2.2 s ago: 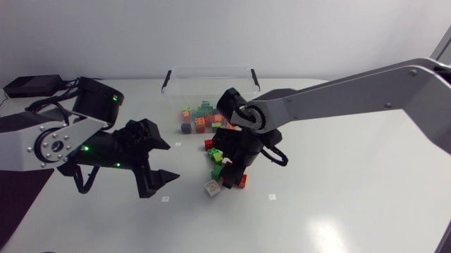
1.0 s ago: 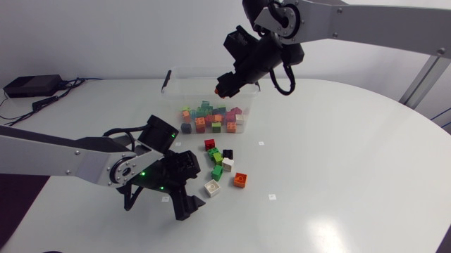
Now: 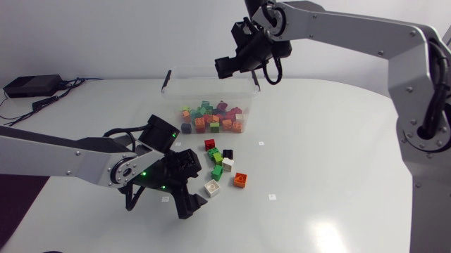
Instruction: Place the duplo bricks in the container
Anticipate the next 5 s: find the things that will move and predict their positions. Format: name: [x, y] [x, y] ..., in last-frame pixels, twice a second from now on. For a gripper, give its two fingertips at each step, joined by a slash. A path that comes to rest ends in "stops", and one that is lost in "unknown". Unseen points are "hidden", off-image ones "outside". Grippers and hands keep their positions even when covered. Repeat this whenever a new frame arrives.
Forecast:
white duplo brick: [212, 188] [212, 186] [212, 185] [204, 185] [195, 160] [188, 119] [185, 90] [190, 80] [196, 73] [195, 99] [188, 104]
robot's left gripper: [197, 179]/[206, 208] [201, 178]/[212, 204] [207, 176]/[217, 195] [209, 183]/[213, 191] [189, 173]/[194, 181] [183, 122]/[189, 128] [184, 94]/[191, 99] [187, 79]/[195, 83] [194, 73]/[200, 76] [189, 74]/[202, 80] [177, 62]/[199, 73]
robot's right gripper: [218, 79]/[241, 74] [237, 83]/[264, 76] [243, 136]/[270, 126] [231, 184]/[251, 165] [238, 187]/[251, 166] [237, 188]/[247, 168] [240, 185]/[246, 172] [240, 159]/[247, 148] [239, 170]/[252, 152] [235, 188]/[248, 167] [235, 191]/[246, 174]

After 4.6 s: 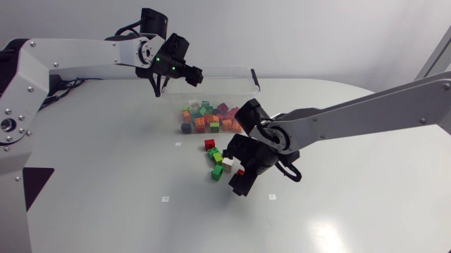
orange duplo brick: [242, 175] [242, 174] [254, 156] [266, 138] [282, 113] [292, 89] [275, 77] hidden hidden [223, 111] [219, 112]
green duplo brick: [217, 172] [217, 172] [217, 173] [217, 173] [216, 173] [214, 173] [208, 176] [195, 147] [186, 119] [186, 98] [189, 84]
robot's left gripper: [188, 74]/[203, 81] [173, 59]/[195, 70] [171, 105]/[190, 125] [192, 160]/[210, 178] [206, 162]/[225, 178] [210, 169]/[220, 178] [208, 175]/[213, 179] [198, 148]/[203, 152] [188, 119]/[194, 122] [187, 86]/[192, 88] [189, 61]/[195, 63]
robot's right gripper: [235, 190]/[248, 169] [235, 190]/[245, 174] [242, 182]/[247, 174] [262, 147]/[269, 140] [283, 129]/[291, 124] [291, 93]/[300, 90] [268, 80]/[276, 78] [241, 80]/[250, 78] [227, 83]/[237, 80] [223, 88]/[244, 82] [234, 126]/[256, 112]

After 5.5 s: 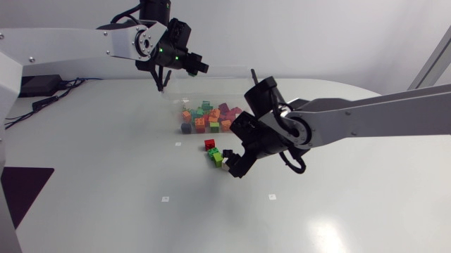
green duplo brick: [192, 71] [190, 90] [188, 109] [187, 120] [187, 120] [187, 120] hidden hidden hidden hidden hidden
robot's left gripper: [192, 64]/[202, 68] [181, 61]/[203, 71] [155, 60]/[181, 72] [150, 67]/[175, 81] [147, 82]/[170, 99] [174, 125]/[188, 147] [194, 143]/[204, 164] [199, 130]/[207, 150] [203, 131]/[211, 150] [205, 135]/[211, 149] [210, 145]/[211, 150]
robot's right gripper: [229, 168]/[246, 148] [223, 172]/[237, 155] [224, 173]/[234, 160] [222, 178]/[231, 166] [221, 174]/[225, 168] [238, 168]/[242, 163] [244, 156]/[248, 151] [243, 157]/[248, 152] [243, 158]/[248, 152] [243, 156]/[248, 151] [236, 128]/[242, 124]

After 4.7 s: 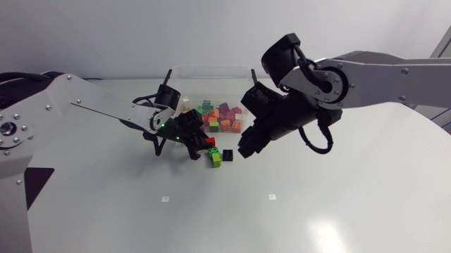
white duplo brick: hidden hidden [226, 86] [220, 88] [221, 103] [221, 119] stops
red duplo brick: [210, 143] [206, 144] [195, 132] [189, 104] [193, 87] [197, 70] [196, 84] [182, 119] stops
robot's left gripper: [209, 141]/[212, 149] [209, 147]/[211, 152] [191, 135]/[193, 140] [186, 103]/[190, 107] [186, 73]/[191, 76] [195, 75]/[200, 77] [192, 75]/[206, 79] [176, 68]/[199, 76] [174, 103]/[193, 120] [190, 136]/[202, 158] [194, 148]/[204, 171]
robot's right gripper: [241, 149]/[246, 144] [236, 108]/[242, 104] [218, 87]/[224, 84] [217, 85]/[223, 83] [218, 84]/[237, 79] [232, 99]/[254, 91] [227, 143]/[245, 129] [228, 167]/[237, 146] [230, 173]/[236, 153] [228, 169]/[233, 151] [228, 166]/[230, 154]

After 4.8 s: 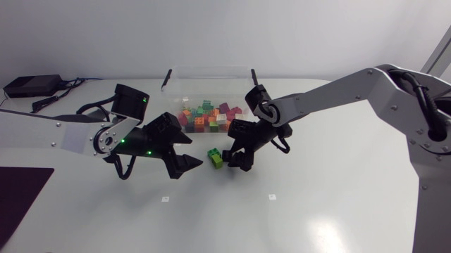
black duplo brick: [227, 155] [226, 156] [235, 148] [243, 141] [247, 136] [252, 135] [254, 133] [256, 132] [257, 131] [259, 131] [258, 127]
green duplo brick: [214, 153] [214, 153] [214, 154] [215, 154] [219, 159] [220, 160] [220, 160] [221, 160] [217, 158] [218, 157] [223, 158]
lime duplo brick: [217, 161] [217, 161] [217, 161] [218, 162] [222, 166] [223, 167] [224, 168] stops
robot's left gripper: [192, 145]/[203, 167] [199, 157]/[208, 181] [211, 157]/[219, 181] [213, 155]/[221, 177] [217, 160]/[223, 176] [217, 159]/[221, 172] [215, 145]/[220, 157] [220, 152]/[225, 165] [209, 153]/[214, 166] [213, 154]/[217, 168] [221, 155]/[222, 170]
robot's right gripper: [229, 169]/[232, 154] [226, 162]/[227, 155] [236, 168]/[238, 160] [245, 149]/[247, 141] [248, 144]/[251, 136] [252, 143]/[254, 135] [255, 139]/[258, 131] [257, 139]/[260, 131] [258, 139]/[261, 130] [258, 138]/[261, 130] [258, 133]/[261, 124]

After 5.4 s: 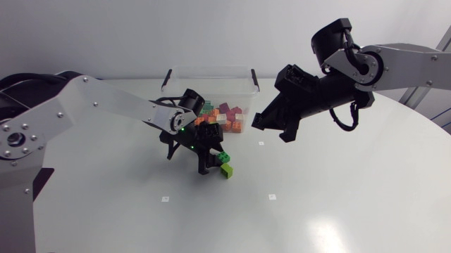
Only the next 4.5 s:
black duplo brick: [258, 121] [258, 121] [259, 120] [261, 119] [263, 117] [265, 116] [265, 117] [266, 117] [269, 116] [270, 114]
robot's left gripper: [223, 154]/[223, 169] [224, 156]/[222, 171] [223, 156]/[217, 171] [225, 153]/[220, 167] [220, 163]/[218, 181] [222, 155]/[226, 174] [213, 148]/[219, 166] [220, 156]/[221, 176] [226, 155]/[223, 173] [225, 164]/[224, 172]
robot's right gripper: [258, 128]/[261, 120] [258, 129]/[261, 120] [259, 128]/[262, 120] [260, 128]/[263, 119] [262, 125]/[266, 117] [265, 125]/[268, 116] [265, 126]/[269, 117] [264, 126]/[268, 118] [268, 124]/[272, 115] [270, 122]/[273, 114]

